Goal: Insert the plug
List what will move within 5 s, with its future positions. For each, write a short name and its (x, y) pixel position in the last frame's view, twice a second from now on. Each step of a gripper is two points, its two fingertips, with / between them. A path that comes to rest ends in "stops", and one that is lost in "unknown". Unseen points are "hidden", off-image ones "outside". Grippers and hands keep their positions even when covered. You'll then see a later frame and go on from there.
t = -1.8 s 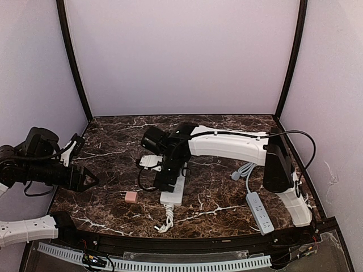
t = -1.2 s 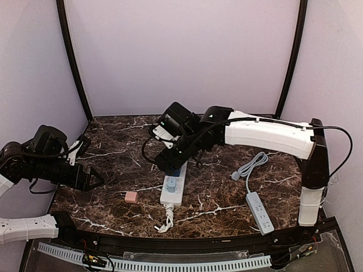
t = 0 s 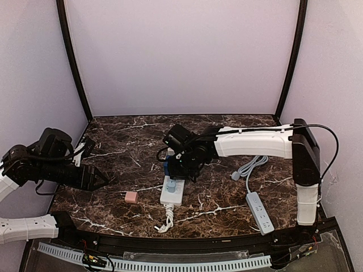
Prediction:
pink plug adapter: (131, 197) (131, 197) (131, 197) (131, 197) (131, 197) (131, 197) (131, 197) (135, 196) (143, 194) (147, 193) (147, 193)
robot's left gripper: (97, 181)/(109, 182) (98, 182)/(109, 184) (99, 183)/(111, 185) (100, 184)/(112, 186) (106, 191)/(120, 196) (116, 183)/(132, 189) (119, 199)/(132, 201) (130, 196)/(139, 196) (138, 195)/(146, 194) (141, 187)/(153, 186) (134, 178)/(139, 191)
robot's right gripper: (171, 177)/(177, 177) (171, 180)/(175, 180) (170, 180)/(174, 181) (169, 177)/(177, 178) (173, 165)/(189, 164) (191, 161)/(210, 158) (200, 166)/(220, 162) (206, 167)/(226, 163) (210, 165)/(230, 160) (216, 165)/(236, 160) (219, 165)/(239, 160)

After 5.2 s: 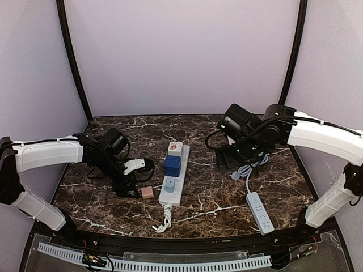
pink plug adapter: (147, 193) (147, 193) (147, 193) (147, 193) (148, 191) (145, 177) (141, 166) (144, 167) (157, 166) (173, 165) (179, 166)
robot's left gripper: (137, 183)/(139, 197) (143, 184)/(144, 199) (144, 185)/(145, 197) (144, 187)/(145, 198) (146, 189)/(147, 197) (143, 176)/(145, 185) (137, 164)/(141, 173) (141, 166)/(143, 176) (152, 165)/(155, 174) (171, 163)/(173, 172) (177, 164)/(179, 173)
robot's right gripper: (218, 164)/(238, 159) (217, 165)/(243, 159) (219, 164)/(245, 158) (219, 165)/(245, 158) (223, 167)/(249, 160) (222, 164)/(247, 159) (210, 152)/(236, 152) (209, 139)/(231, 145) (201, 133)/(220, 146) (184, 153)/(202, 166) (176, 162)/(189, 171)

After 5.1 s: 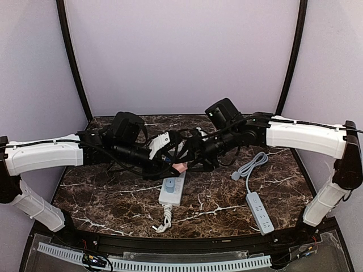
pink plug adapter: (180, 167) (180, 167) (180, 168) (180, 169) (179, 169) (183, 167) (194, 156) (210, 153) (221, 147) (234, 170) (250, 193)
robot's left gripper: (177, 164)/(179, 174) (177, 165)/(179, 174) (177, 165)/(179, 174) (176, 166)/(178, 175) (174, 159)/(178, 177) (172, 156)/(177, 178) (167, 153)/(174, 176) (156, 141)/(166, 161) (139, 133)/(151, 153) (131, 135)/(143, 155) (127, 140)/(138, 159)
robot's right gripper: (175, 162)/(186, 170) (172, 164)/(181, 170) (173, 166)/(180, 171) (174, 168)/(179, 172) (175, 169)/(180, 173) (180, 168)/(185, 171) (189, 154)/(195, 156) (205, 154)/(211, 155) (218, 146)/(225, 146) (231, 169)/(237, 168) (248, 194)/(254, 192)

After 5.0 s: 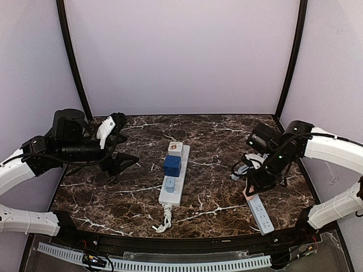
pink plug adapter: (250, 193) (256, 201) (260, 205) stops
robot's left gripper: (127, 140)/(138, 159) (123, 141)/(134, 160) (118, 143)/(129, 161) (119, 144)/(130, 162) (120, 145)/(131, 162) (120, 145)/(131, 161) (120, 146)/(131, 162) stops
robot's right gripper: (248, 194)/(254, 192) (253, 202)/(259, 200) (258, 207)/(263, 204) (258, 206)/(264, 204) (258, 205)/(264, 202) (258, 205)/(264, 203) (257, 206)/(262, 203) (254, 206)/(260, 204) (259, 206)/(264, 203) stops

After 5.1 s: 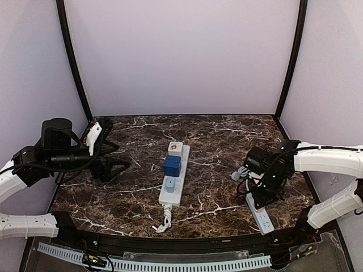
pink plug adapter: (259, 206) (259, 206) (254, 204) (240, 198) (235, 195) (231, 194) stops
grey-blue power strip: (260, 212) (260, 212) (255, 210) (240, 205) (236, 202) (233, 200) stops
robot's left gripper: (119, 148)/(130, 164) (120, 149)/(131, 165) (125, 150)/(135, 166) (127, 150)/(137, 166) (126, 149)/(137, 165) (129, 147)/(140, 164) (128, 147)/(139, 163) (128, 147)/(139, 164) (127, 148)/(137, 165) (124, 150)/(134, 168) (123, 145)/(132, 164)
robot's right gripper: (257, 207)/(263, 204) (256, 208)/(262, 206) (254, 208)/(260, 206) (230, 195)/(236, 194) (228, 195)/(234, 193) (228, 198)/(234, 196) (228, 198)/(234, 196) (228, 196)/(234, 195) (228, 195)/(234, 194) (221, 193)/(236, 188) (213, 176)/(237, 170)

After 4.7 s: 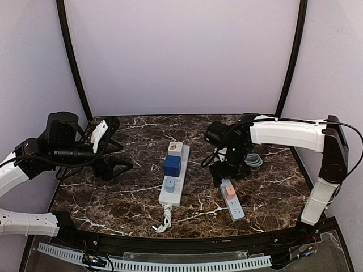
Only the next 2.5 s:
robot's left gripper: (123, 148)/(133, 166) (123, 139)/(132, 158) (113, 111)/(128, 131) (87, 113)/(107, 125) (72, 134)/(93, 132) (71, 130)/(90, 125)
robot's right gripper: (216, 185)/(236, 180) (209, 159)/(233, 156) (218, 117)/(242, 121) (240, 111)/(261, 120) (257, 97)/(278, 108) (257, 96)/(278, 105)

